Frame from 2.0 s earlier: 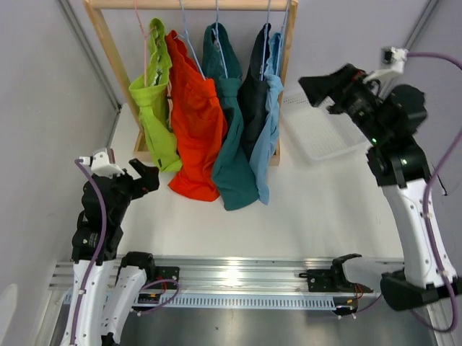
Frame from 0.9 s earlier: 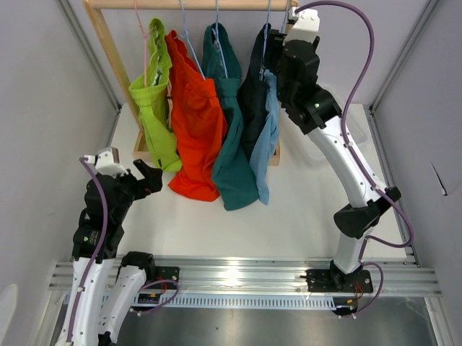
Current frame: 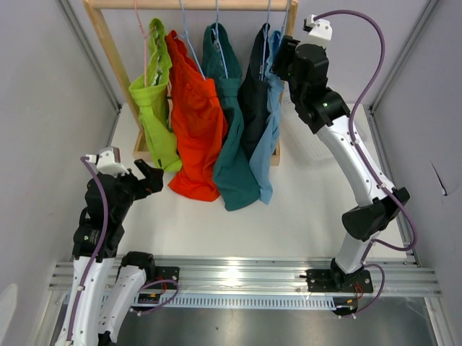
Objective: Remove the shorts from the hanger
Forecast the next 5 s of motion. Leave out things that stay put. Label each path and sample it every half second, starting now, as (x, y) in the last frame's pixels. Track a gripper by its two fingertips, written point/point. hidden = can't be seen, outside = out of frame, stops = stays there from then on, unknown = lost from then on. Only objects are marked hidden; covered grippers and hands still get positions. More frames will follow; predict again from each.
light blue shorts: (267, 126) (268, 125) (268, 125) (278, 120) (282, 138) (291, 136) (304, 134) (325, 138) (333, 150) (318, 133) (318, 136)
blue wire hanger: (281, 45) (280, 45) (280, 43) (287, 46) (292, 79) (309, 92) (329, 95) (356, 92) (372, 120) (381, 138) (364, 149)
robot's left gripper: (137, 177)/(161, 170) (137, 177)/(161, 170) (136, 177)/(161, 170) (133, 146)/(159, 141) (265, 153)/(287, 176) (291, 171)/(315, 196) (315, 195)/(315, 195) (319, 236)/(319, 236) (328, 195)/(328, 195) (324, 79)/(324, 79) (327, 82)/(334, 84)
robot's right gripper: (277, 55)/(296, 59) (272, 58)/(282, 61) (276, 59)/(276, 59) (290, 51)/(290, 51) (289, 76)/(289, 76) (317, 90)/(317, 90) (321, 90)/(321, 90) (359, 71)/(359, 71) (366, 109)/(366, 109) (378, 137)/(378, 137) (361, 146)/(361, 146)

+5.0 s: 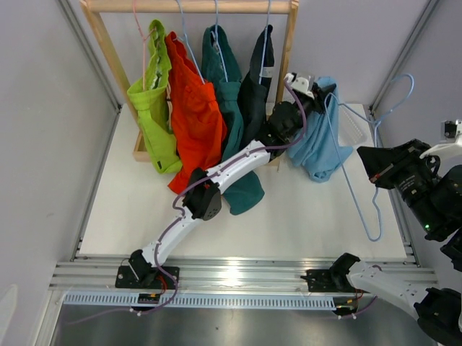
light blue shorts: (318, 136) (318, 143) (316, 146) (312, 145) stops
blue wire hanger: (365, 150) (362, 121) (335, 104) (297, 94) (293, 68) (283, 59) (281, 51) (280, 53) (280, 56) stops
robot's left gripper: (327, 82)/(334, 84) (309, 106)/(332, 115) (280, 73)/(310, 91) (211, 163)/(237, 174) (167, 181)/(194, 187) (167, 183)/(193, 189) (169, 184)/(195, 191) (169, 184)/(195, 191) (169, 184)/(195, 191) (163, 164)/(193, 170) (212, 72)/(250, 83)
robot's right gripper: (361, 146)/(361, 146) (351, 131)/(351, 131) (339, 92)/(339, 92) (292, 91)/(292, 91) (296, 67)/(296, 67) (281, 58)/(281, 58) (280, 44)/(280, 44) (279, 52)/(279, 52) (278, 63)/(278, 63) (280, 77)/(309, 83) (327, 113)/(358, 122)

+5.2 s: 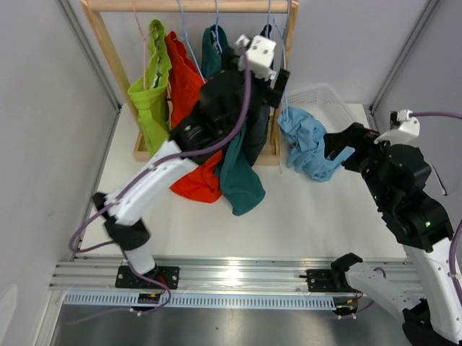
black shorts: (254, 99) (254, 99) (254, 99) (253, 98) (258, 98) (254, 97) (243, 94) (231, 94) (220, 97) (223, 110) (235, 118)
teal shorts: (231, 128) (231, 128) (231, 128) (231, 128) (231, 128) (231, 128) (229, 130) (226, 131) (222, 133) stops
blue wire hanger: (266, 47) (266, 47) (266, 47) (264, 47) (266, 49) (259, 49) (240, 46) (226, 50) (213, 56) (214, 54) (217, 59)
robot's left gripper: (245, 62)/(279, 75) (239, 41)/(272, 50) (247, 49)/(274, 59) (260, 57)/(266, 59) (265, 60)/(265, 60) (256, 55)/(256, 55) (237, 36)/(237, 36) (216, 46)/(216, 46) (209, 56)/(209, 56) (214, 42)/(214, 42) (222, 53)/(222, 53)
robot's right gripper: (326, 134)/(354, 142) (326, 156)/(354, 163) (320, 159)/(349, 165) (319, 160)/(347, 167) (319, 162)/(347, 168) (298, 142)/(325, 144) (232, 142)/(261, 132) (202, 149)/(232, 138) (197, 150)/(197, 150) (206, 199)/(206, 199) (221, 211)/(221, 211)

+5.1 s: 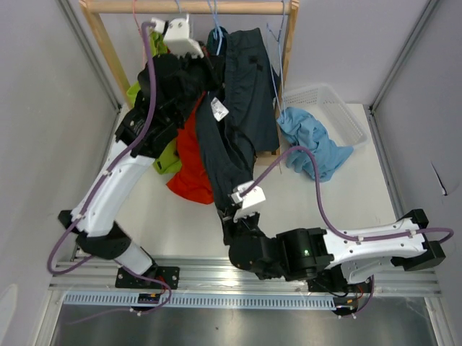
black shorts: (237, 119) (226, 117) (232, 107) (243, 128) (271, 186) (309, 216) (314, 219) (324, 197) (357, 145) (396, 125) (350, 133)
teal shorts: (222, 133) (227, 131) (230, 130) (231, 129) (231, 128) (231, 128) (231, 128) (231, 128) (228, 130) (216, 139) (219, 152)
blue wire hanger: (217, 59) (211, 73) (215, 74) (207, 99) (203, 142) (229, 91) (244, 62) (241, 54) (249, 58) (246, 61) (243, 61)
blue wire hanger: (217, 48) (216, 48) (218, 48) (219, 48) (219, 48) (219, 48) (219, 48) (218, 48) (215, 50) (213, 57) (207, 59)
robot's left gripper: (220, 57)/(220, 57) (221, 72)/(221, 72) (224, 50)/(224, 50) (203, 75)/(203, 75) (198, 144)/(198, 144) (232, 84)/(232, 84) (248, 56)/(248, 56) (242, 49)/(242, 49) (234, 75)/(262, 71) (209, 92)/(236, 91) (210, 100)/(238, 102)
robot's right gripper: (220, 209)/(220, 209) (174, 167)/(174, 167) (186, 193)/(187, 193) (235, 178)/(235, 178) (274, 152)/(274, 152) (326, 181)/(326, 181) (331, 191)/(331, 191) (337, 164)/(337, 164) (390, 77)/(391, 77) outside (384, 69)/(384, 69)

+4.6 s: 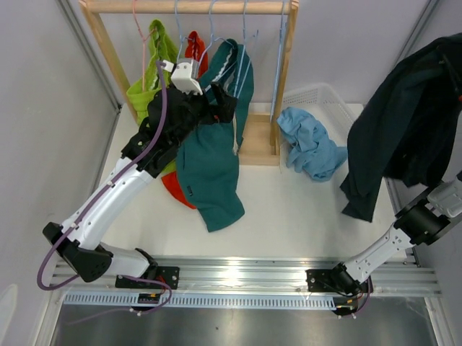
black shorts: (404, 123) (328, 138) (336, 125) (352, 114) (341, 119) (349, 132) (352, 139) stops
teal shorts: (214, 141) (221, 157) (223, 164) (223, 164) (223, 164) (223, 164) (223, 164) (223, 164) (223, 165) (223, 167) (256, 184)
robot's left gripper: (208, 98)/(235, 99) (210, 101)/(237, 103) (209, 102)/(236, 105) (206, 107)/(233, 110) (205, 109)/(232, 112) (201, 117)/(229, 120) (199, 138)/(226, 139) (186, 134)/(214, 135) (175, 138)/(204, 140) (174, 141)/(202, 143) (172, 142)/(200, 144)
robot's right gripper: (444, 42)/(444, 41) (339, 62)/(339, 62) (432, 2)/(432, 2) (346, 43)/(346, 43) (319, 56)/(319, 56) (290, 113)/(310, 119) (306, 98)/(335, 102) (230, 157)/(256, 150) (217, 158)/(240, 155) (229, 170)/(229, 170) (277, 151)/(277, 151)

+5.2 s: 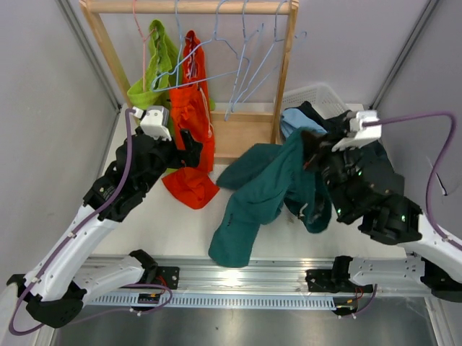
teal shorts: (269, 190) (320, 132) (336, 117) (334, 130) (337, 137) stops
orange shorts: (191, 125) (191, 125) (191, 125) (191, 125) (191, 125) (191, 125) (192, 126) (194, 121) (191, 117) stops
blue wire hanger: (269, 58) (270, 59) (273, 60) (276, 61) (277, 61) (278, 61) (279, 61) (277, 61) (273, 59) stops
blue wire hanger: (204, 61) (204, 61) (204, 61) (204, 61) (204, 61) (208, 60) (222, 56) (238, 58) stops
blue wire hanger: (182, 49) (182, 49) (182, 49) (182, 49) (182, 49) (182, 49) (182, 49) (179, 48) (169, 43) stops
robot's left gripper: (172, 142)/(200, 144) (170, 144)/(198, 147) (177, 146)/(204, 149) (155, 94)/(188, 97) (133, 34)/(168, 30) (168, 46)/(196, 44) (178, 61)/(201, 60) (185, 65)/(185, 65) (177, 58)/(177, 58) (176, 55)/(176, 55) (173, 57)/(173, 57)
robot's right gripper: (304, 129)/(304, 129) (385, 12)/(385, 12) (343, 20)/(343, 20) (299, 104)/(315, 112) (312, 122)/(334, 131) (314, 150)/(338, 158) (314, 155)/(338, 163) (310, 159)/(334, 165) (223, 150)/(249, 139) (164, 136)/(191, 125) (171, 141)/(171, 141)

